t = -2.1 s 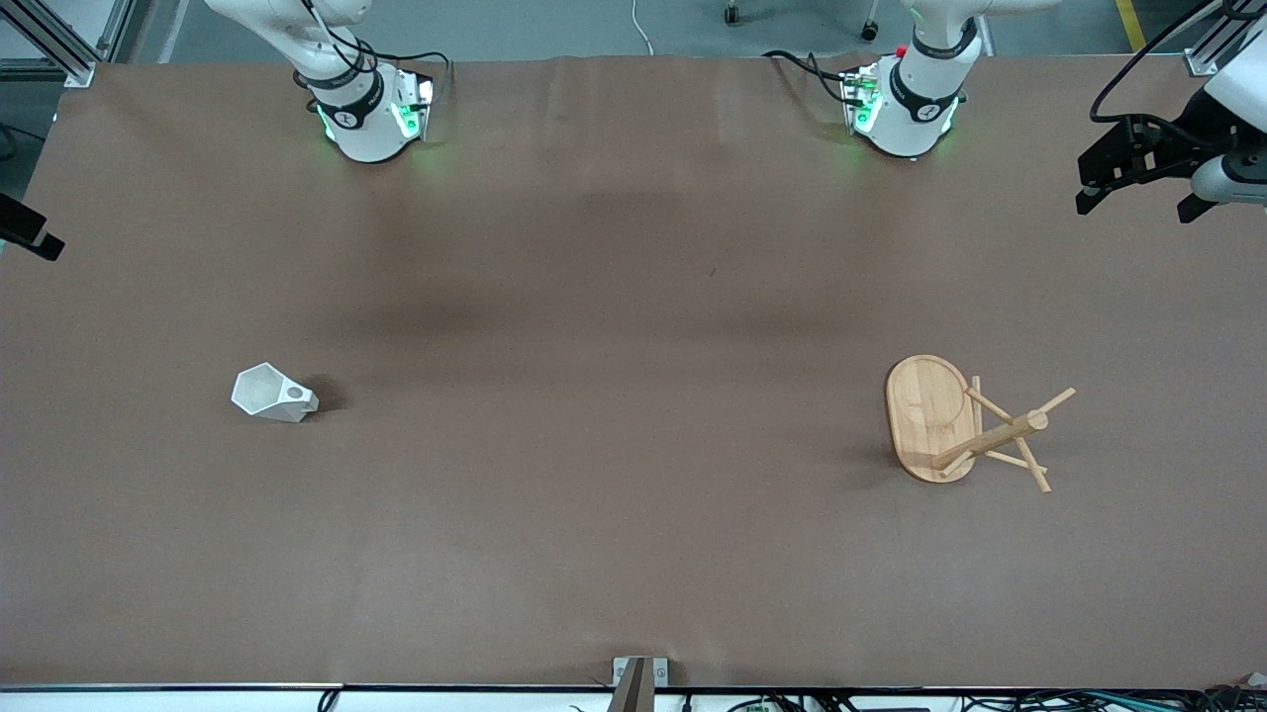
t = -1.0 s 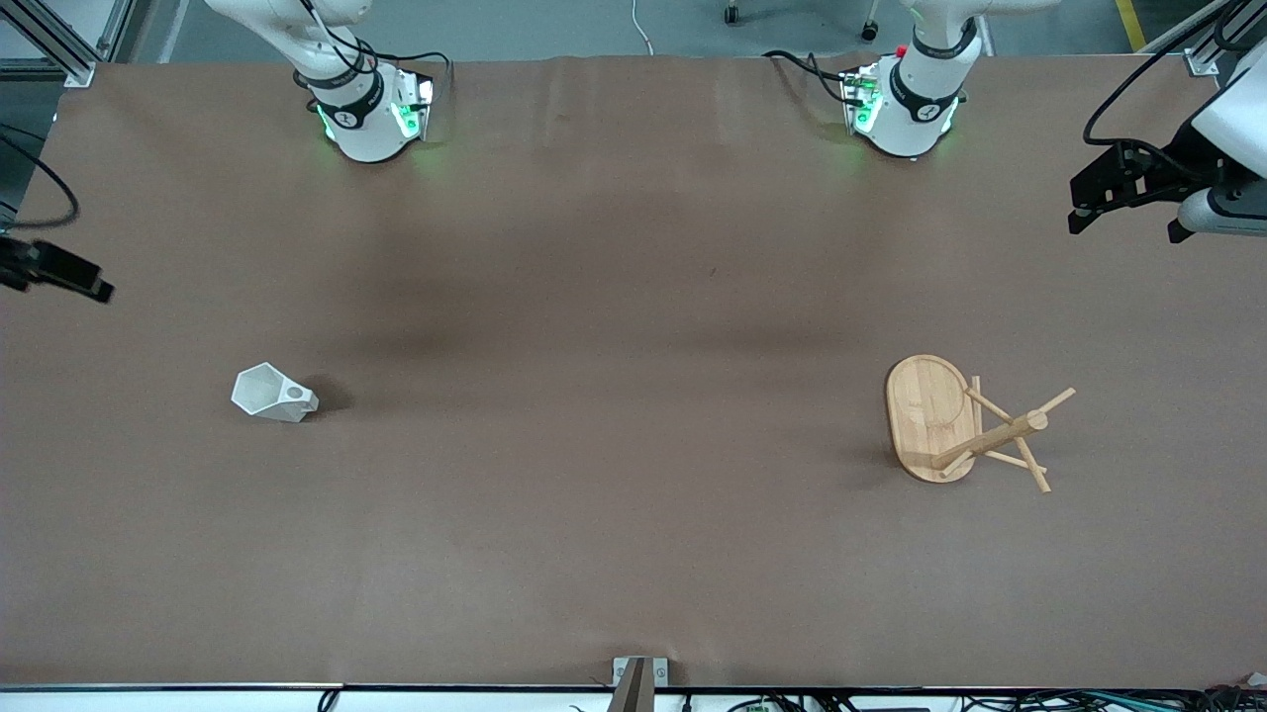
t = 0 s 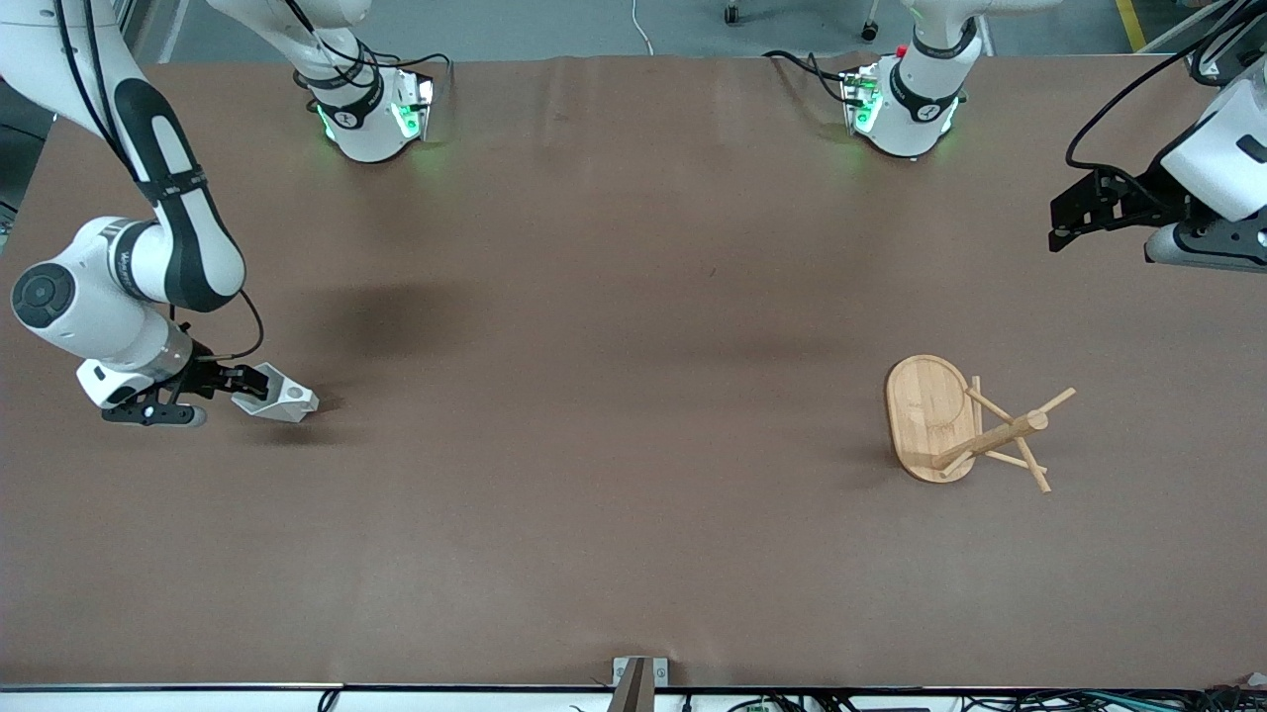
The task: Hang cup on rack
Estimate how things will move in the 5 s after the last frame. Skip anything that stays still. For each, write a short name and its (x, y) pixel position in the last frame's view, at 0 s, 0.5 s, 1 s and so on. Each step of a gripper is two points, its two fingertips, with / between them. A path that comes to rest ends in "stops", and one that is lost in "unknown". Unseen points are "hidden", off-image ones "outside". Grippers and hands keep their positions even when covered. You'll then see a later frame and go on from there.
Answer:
white faceted cup: (273, 394) (273, 395) (284, 398) (318, 399) (467, 378) (585, 321) (625, 288) (637, 281) (642, 273) (648, 265) (649, 263)
robot's left gripper: (1055, 245)/(1144, 254) (1039, 243)/(1127, 254) (1021, 239)/(1109, 253) (1000, 234)/(1086, 251) (934, 217)/(1016, 243) (814, 179)/(882, 220) (709, 183)/(769, 233) (658, 207)/(703, 267) (647, 224)/(682, 290) stops
robot's right gripper: (209, 392)/(260, 394) (235, 400)/(252, 401) (247, 399)/(250, 399) (274, 414)/(278, 413) (446, 392)/(449, 390) (568, 333)/(569, 332) (619, 297)/(619, 295) (626, 293)/(626, 292) (630, 289)/(631, 287) (638, 279)/(639, 277) (641, 276)/(642, 274)

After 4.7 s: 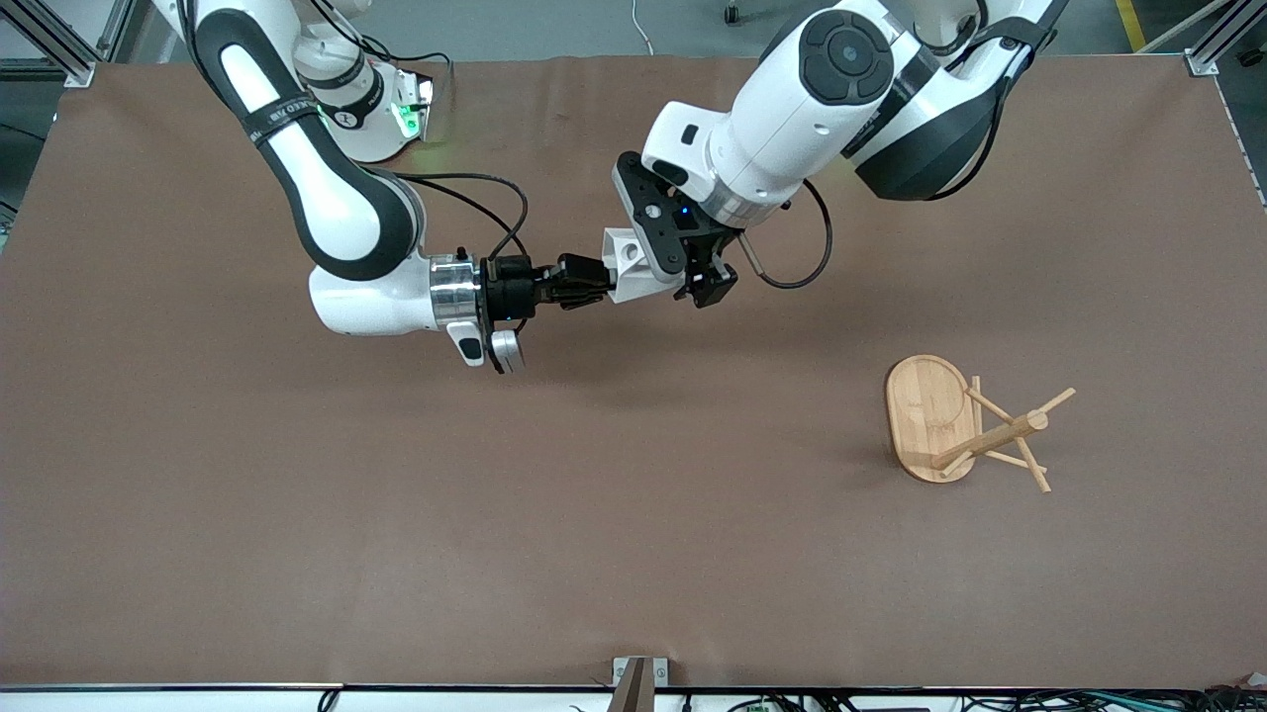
white faceted cup: (649, 263) (649, 263) (644, 266) (680, 292) (775, 330) (880, 359) (896, 399) (905, 391) (915, 383) (925, 376) (930, 393)
robot's left gripper: (651, 227)/(680, 293) (654, 230)/(677, 285) (654, 233)/(674, 284) (676, 247)/(699, 296) (775, 284)/(813, 324) (889, 310)/(937, 338) (882, 360)/(927, 385) (888, 348)/(933, 371) (898, 330)/(944, 350) (914, 337)/(959, 355) (920, 356)/(965, 377)
robot's right gripper: (640, 278)/(641, 276) (641, 277)/(642, 275) (631, 299)/(637, 283) (534, 376)/(561, 351) (359, 429)/(404, 407) (216, 435)/(277, 412) (168, 369)/(235, 354) (35, 276)/(115, 275) outside/(75, 251) outside/(78, 224) outside/(78, 222)

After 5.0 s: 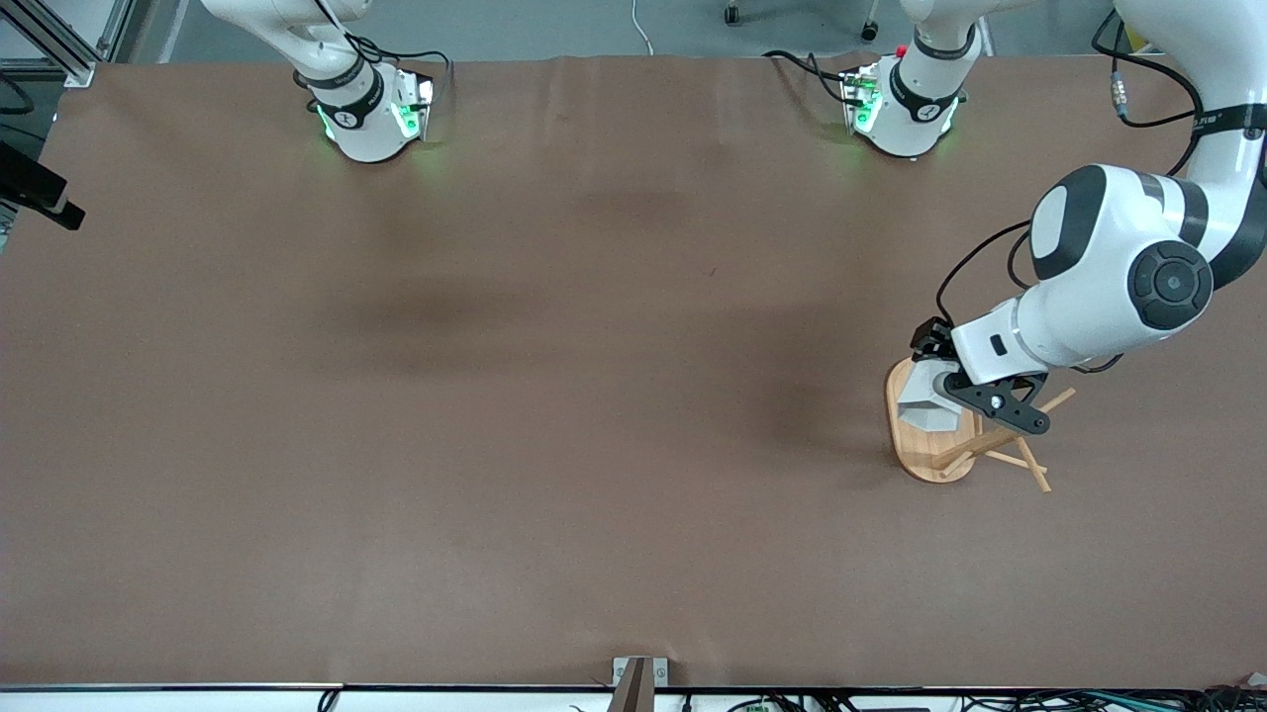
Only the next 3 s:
white faceted cup: (930, 394) (936, 401) (947, 412) (958, 423) (968, 429) stops
robot's left gripper: (920, 356)/(964, 377) (925, 364)/(969, 385) (951, 368)/(995, 389) (949, 367)/(997, 390) (953, 365)/(1012, 393) (983, 326)/(1054, 349) (1050, 286)/(1137, 303)

